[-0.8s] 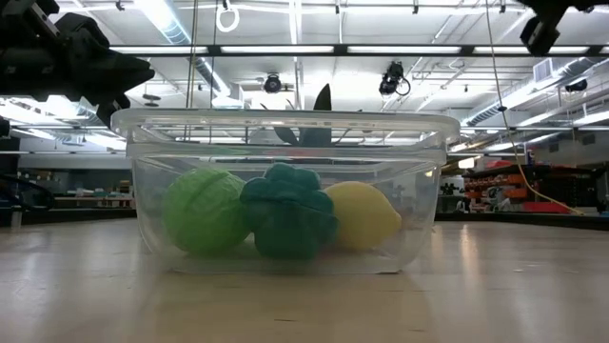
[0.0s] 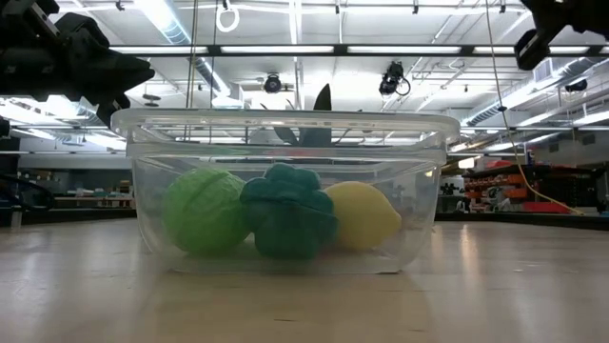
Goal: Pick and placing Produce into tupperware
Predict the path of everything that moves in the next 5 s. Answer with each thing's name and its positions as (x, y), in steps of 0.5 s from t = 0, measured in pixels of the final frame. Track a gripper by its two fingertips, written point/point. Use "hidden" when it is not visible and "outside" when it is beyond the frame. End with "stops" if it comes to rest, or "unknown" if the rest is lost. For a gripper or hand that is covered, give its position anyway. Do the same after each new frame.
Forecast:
robot's right gripper: outside outside outside outside outside (483, 60)/(483, 60) (479, 86)/(479, 86) stops

